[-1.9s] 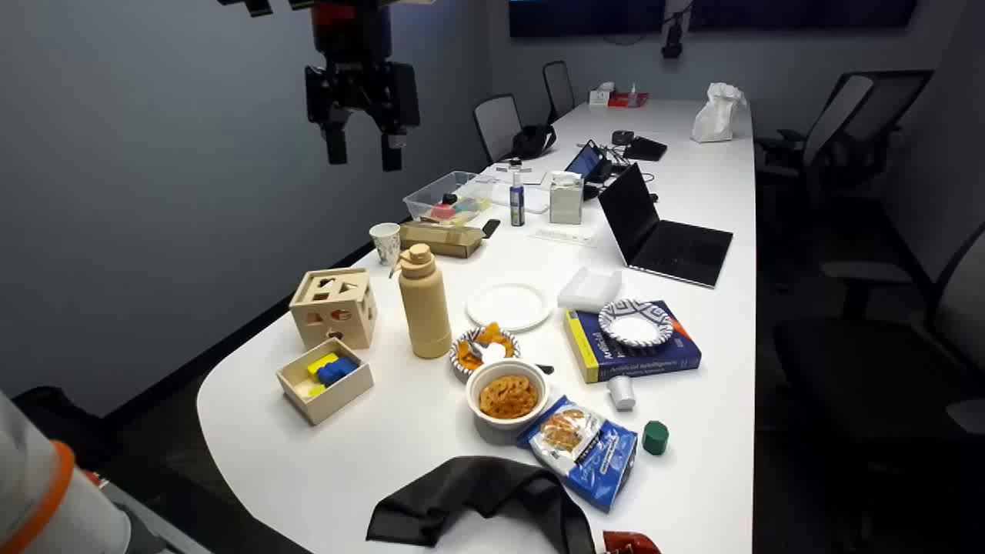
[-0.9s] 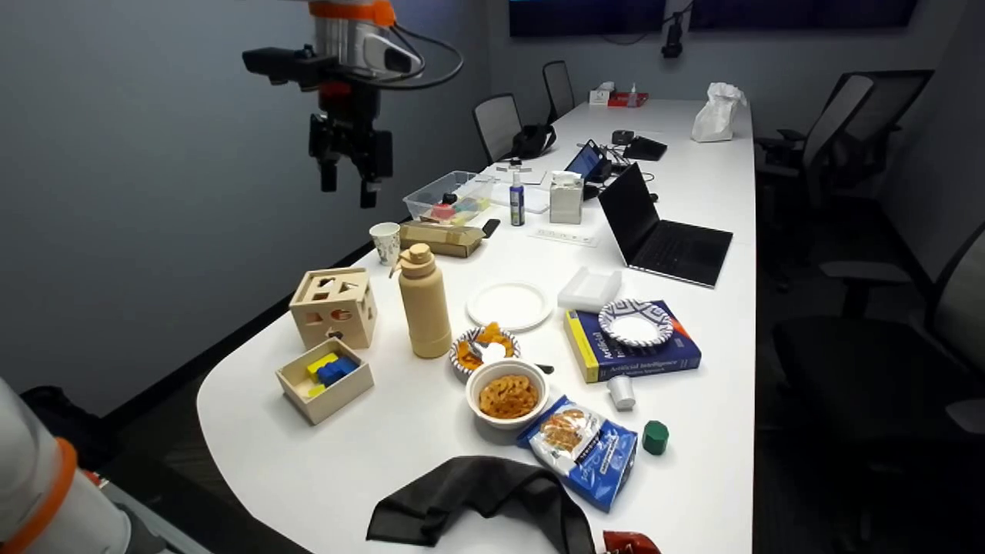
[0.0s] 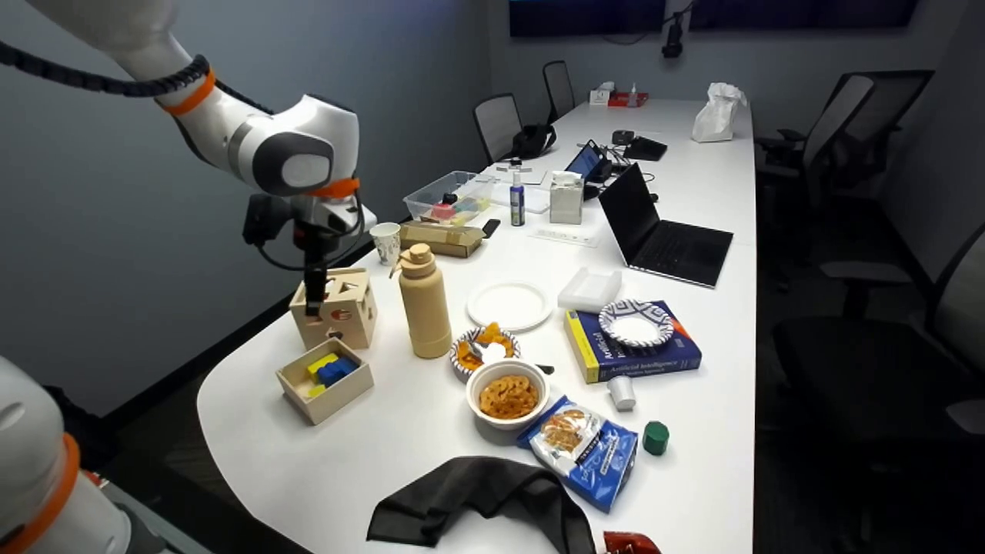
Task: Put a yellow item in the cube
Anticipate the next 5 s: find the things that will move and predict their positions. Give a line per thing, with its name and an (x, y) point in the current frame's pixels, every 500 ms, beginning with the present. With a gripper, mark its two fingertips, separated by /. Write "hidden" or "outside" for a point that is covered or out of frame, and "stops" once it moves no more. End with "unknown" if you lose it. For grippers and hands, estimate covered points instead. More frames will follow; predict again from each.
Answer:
gripper: (313, 315)/(311, 288) (306, 356)/(310, 327) (305, 370)/(308, 341) (308, 382)/(307, 352) (315, 388)/(310, 357) (316, 387)/(309, 358) (305, 386)/(300, 360) (309, 380)/(307, 356) (307, 390)/(306, 366) (313, 395)/(312, 372) (310, 395)/(309, 385)

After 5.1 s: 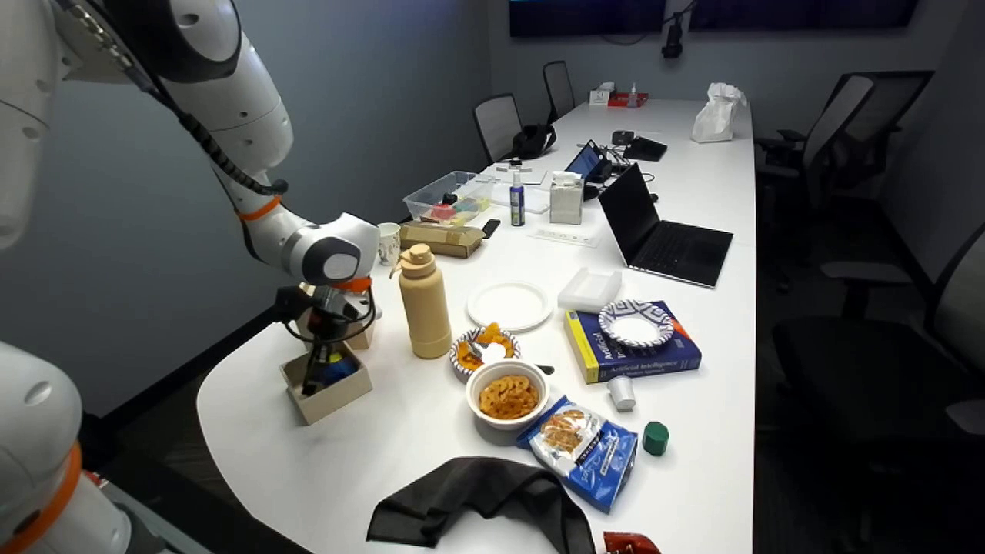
small yellow block: (315, 391) (315, 391) (315, 391) (317, 389) (317, 388) (318, 387) (329, 382) (326, 365) (320, 322) (309, 300) (301, 287)
gripper: (309, 393)/(309, 387) (309, 397)/(309, 382) (312, 397)/(312, 378) (311, 398)/(312, 381) (312, 395)/(312, 385) (312, 394)/(313, 387) (322, 384)/(323, 376) (318, 366)/(319, 357) (314, 323)/(314, 315) (305, 287)/(304, 280) (290, 289)/(290, 281)

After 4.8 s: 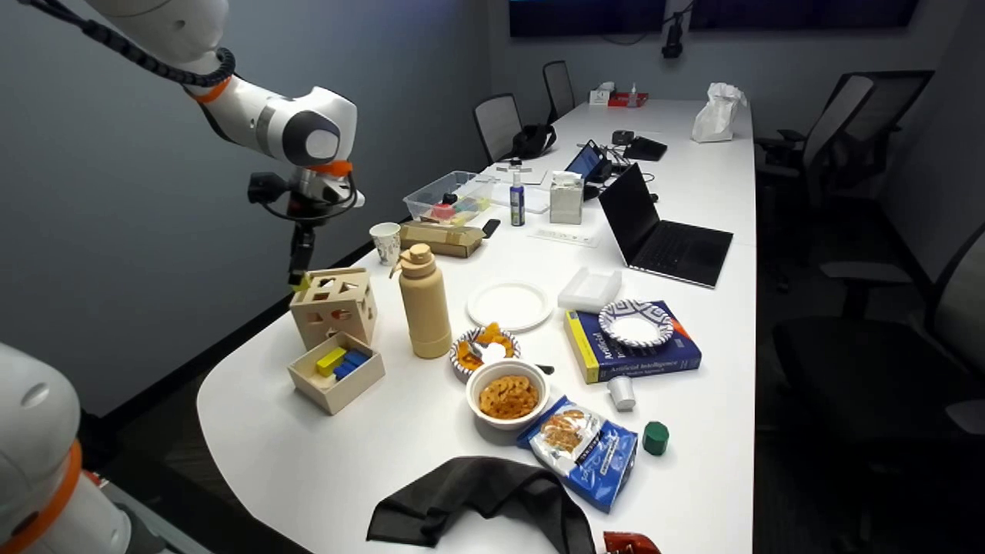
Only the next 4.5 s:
gripper: (296, 284)/(295, 277) (291, 290)/(292, 283) (298, 284)/(298, 277) (303, 290)/(304, 283) (309, 293)/(310, 286) (311, 294)/(313, 288) stops

